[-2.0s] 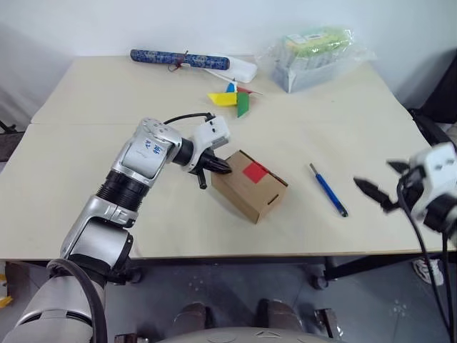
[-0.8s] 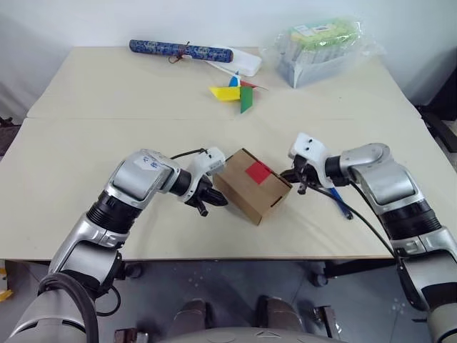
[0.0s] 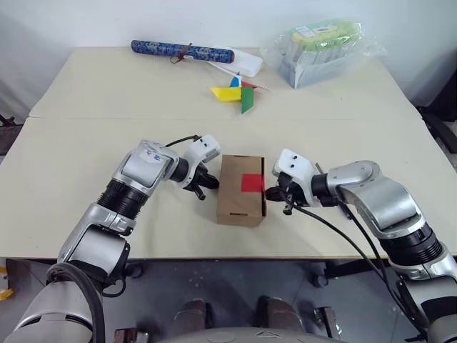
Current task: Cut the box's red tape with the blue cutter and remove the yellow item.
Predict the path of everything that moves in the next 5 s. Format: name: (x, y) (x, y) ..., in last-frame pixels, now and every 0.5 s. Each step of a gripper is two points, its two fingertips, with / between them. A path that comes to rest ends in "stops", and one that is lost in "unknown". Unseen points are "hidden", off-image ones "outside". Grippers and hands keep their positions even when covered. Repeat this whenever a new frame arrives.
brown cardboard box with red tape: (242, 190) (242, 190) (242, 190) (242, 190) (242, 190) (244, 191) (248, 193) (252, 194) stops
left gripper: (218, 186)/(219, 184) (202, 172)/(203, 169) (216, 166)/(217, 163) (236, 174)/(237, 172) (238, 181)/(239, 178) (238, 185)/(240, 182) (239, 191)/(240, 188) stops
right gripper: (265, 194)/(266, 191) (278, 185)/(283, 177) (284, 173)/(301, 159) (270, 177)/(293, 162) (258, 186)/(282, 174) (262, 190)/(285, 180) (268, 196)/(292, 186) (276, 207)/(300, 197) (284, 218)/(307, 207) (287, 223)/(307, 212) (278, 215)/(291, 210)

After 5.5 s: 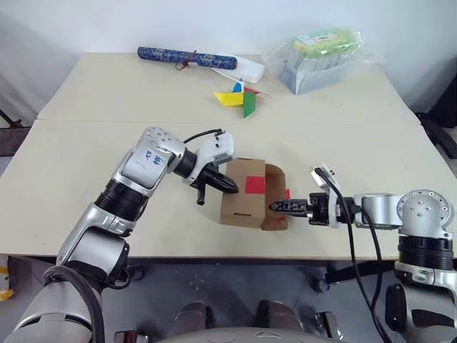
brown cardboard box with red tape: (252, 194) (251, 194) (255, 190) (261, 183) (262, 177) (262, 174) (262, 174) (262, 174) (264, 175) (263, 181) (263, 187)
left gripper: (237, 192)/(239, 189) (236, 191)/(238, 189) (240, 189)/(241, 187) (241, 188)/(242, 185) (236, 191)/(237, 188) (225, 177)/(226, 174) (228, 157)/(228, 155) (250, 169)/(251, 166) (241, 178)/(243, 175) (230, 187)/(231, 184) (219, 197)/(220, 194)
right gripper: (269, 207)/(276, 208) (267, 202)/(272, 204) (275, 200)/(277, 200) (280, 186)/(281, 185) (277, 175)/(278, 173) (275, 168)/(276, 166) (276, 168)/(277, 165) (277, 167)/(278, 165) (284, 169)/(285, 167) (290, 180)/(291, 178) (297, 190)/(298, 188)

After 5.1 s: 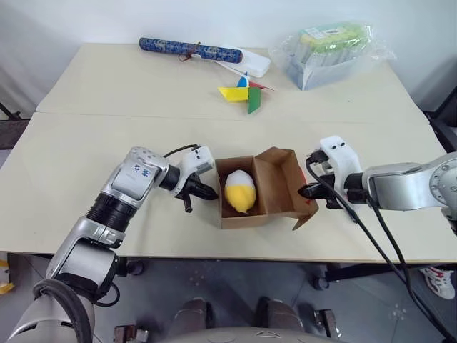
brown cardboard box with red tape: (263, 189) (270, 183) (275, 181) (276, 181) (278, 181) (281, 181) (282, 182) (282, 182) (282, 184) (277, 185) (276, 184)
yellow and white plush toy: (240, 191) (240, 188) (241, 188) (241, 188) (242, 188) (245, 188) (246, 188) (246, 184) (253, 130) (183, 117) (135, 150)
left gripper: (217, 199)/(218, 196) (219, 196)/(219, 193) (219, 195)/(220, 193) (205, 181)/(205, 179) (211, 168)/(210, 162) (231, 187)/(234, 166) (243, 200)/(247, 175) (248, 189)/(250, 175) (256, 131)/(256, 124) (186, 118)/(185, 112) (140, 151)/(140, 144)
right gripper: (298, 192)/(299, 190) (294, 195)/(316, 183) (320, 188)/(347, 172) (321, 182)/(343, 157) (313, 192)/(327, 156) (333, 208)/(348, 168) (350, 220)/(372, 178) (358, 218)/(383, 178) (363, 202)/(388, 161) (354, 172)/(372, 131) (335, 158)/(346, 119)

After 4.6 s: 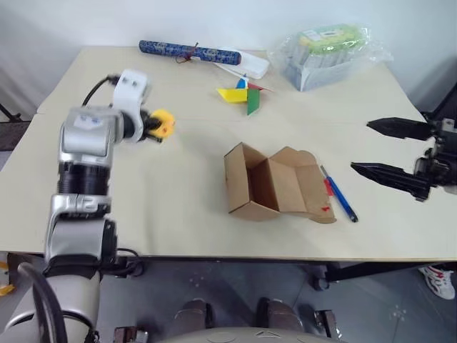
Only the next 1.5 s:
yellow and white plush toy: (158, 124) (129, 156) (135, 135) (139, 116)
left gripper: (161, 126)/(161, 119) (135, 157)/(134, 151) (149, 185)/(139, 165) (156, 212)/(143, 182)
right gripper: (351, 165)/(366, 124) (331, 156)/(341, 118) (350, 175)/(359, 142) (371, 200)/(380, 173)

